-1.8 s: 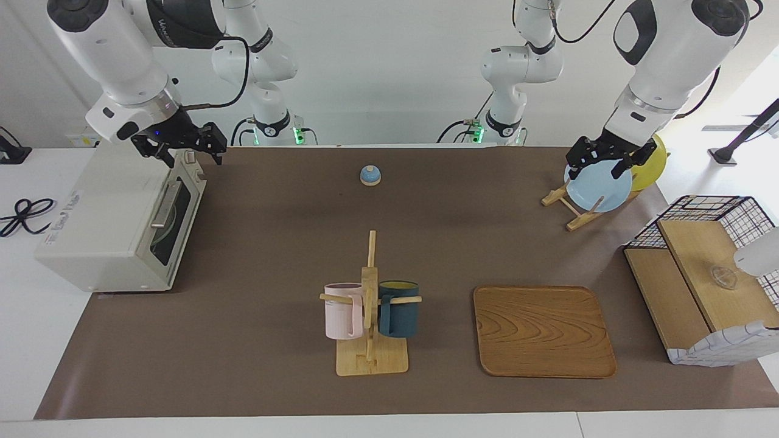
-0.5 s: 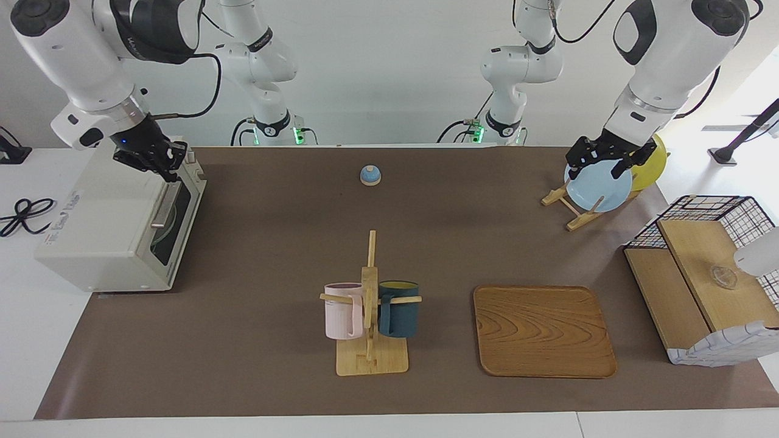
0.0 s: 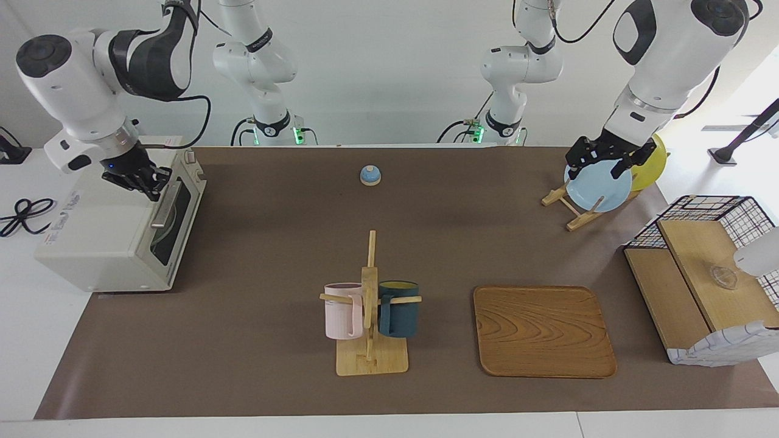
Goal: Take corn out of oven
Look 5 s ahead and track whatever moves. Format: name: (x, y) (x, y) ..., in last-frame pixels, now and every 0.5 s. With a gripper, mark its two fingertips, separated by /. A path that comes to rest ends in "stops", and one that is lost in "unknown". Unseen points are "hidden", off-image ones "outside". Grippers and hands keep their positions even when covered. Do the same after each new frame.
toaster oven door: (173, 221) (173, 221) (174, 221) (177, 222) (187, 223) (200, 228) (208, 234) (212, 238) stops
light green plate: hidden hidden hidden hidden (155, 223) (160, 223) (165, 225) (168, 226) stops
yellow corn cob: hidden hidden hidden hidden (150, 220) (157, 220) (165, 221) (170, 222) stops
robot's right gripper: (155, 197)/(156, 197) (160, 204)/(160, 205) (164, 208)/(164, 208) (178, 210)/(179, 210) (202, 218)/(203, 218) (226, 231)/(226, 231) (238, 240)/(239, 240) (246, 249)/(247, 249) (247, 255)/(247, 255) (233, 236)/(246, 236) (212, 222)/(227, 224)

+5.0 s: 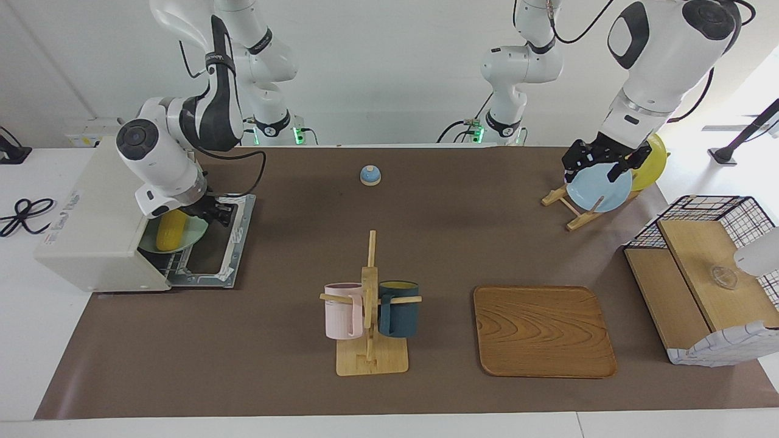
light green plate: (174, 226) (173, 224) (175, 223) (237, 226) (325, 231) (368, 237) stops
yellow corn cob: (173, 224) (172, 222) (173, 222) (229, 224) (317, 229) (361, 234) stops
robot's left gripper: (572, 179)/(612, 177) (572, 179)/(612, 177) (572, 179)/(612, 177) (569, 180)/(609, 178) (569, 180)/(609, 178) (568, 183)/(609, 183) (562, 187)/(602, 189) (530, 193)/(568, 200) (468, 197)/(504, 209) (400, 206)/(433, 218) (361, 221)/(391, 235)
robot's right gripper: (211, 221)/(227, 224) (201, 221)/(217, 224) (206, 222)/(208, 222) (264, 221)/(265, 221) (369, 239)/(370, 239) (403, 240)/(404, 240) (394, 242)/(406, 244) (332, 240)/(333, 240) (264, 239)/(264, 239) (256, 244)/(256, 244) (247, 241)/(247, 241)

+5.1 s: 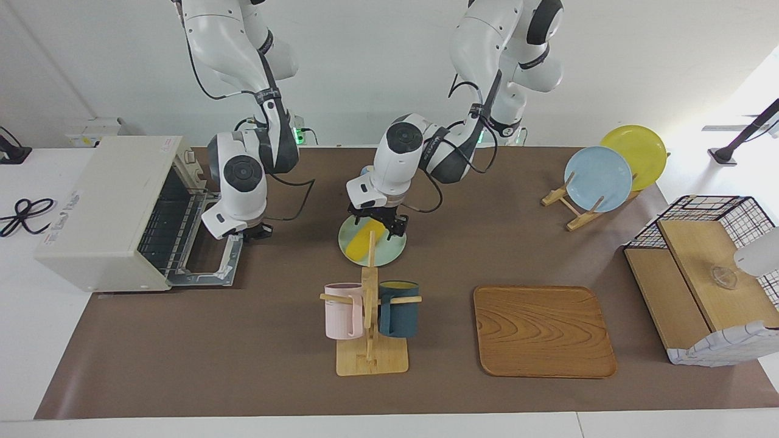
toaster oven door: (212, 237) (198, 227) (177, 222) stops
yellow corn cob: (366, 236) (364, 236) (363, 237) (369, 240) (419, 246) (505, 282) (545, 323) (550, 331) stops
robot's left gripper: (359, 225)/(389, 239) (354, 223)/(382, 237) (354, 220)/(380, 234) (363, 230)/(380, 236) (409, 235)/(429, 239) (494, 269)/(514, 269) (535, 316)/(556, 315) (539, 324)/(560, 325) (541, 313)/(578, 316) (575, 251)/(616, 252) (587, 157)/(629, 155)
robot's right gripper: (246, 240)/(246, 240) (225, 221)/(225, 221) (180, 203)/(181, 204) (175, 192)/(176, 192) (175, 170)/(175, 171) (179, 160)/(196, 162) (174, 155)/(216, 157) (178, 153)/(220, 154) (176, 156)/(218, 157) stops

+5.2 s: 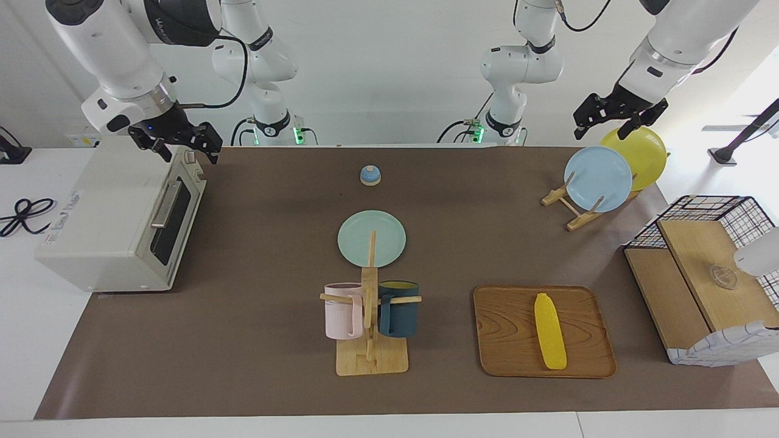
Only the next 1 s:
robot's left gripper: (581, 136)/(622, 134) (578, 162)/(618, 160) (576, 167)/(616, 165)

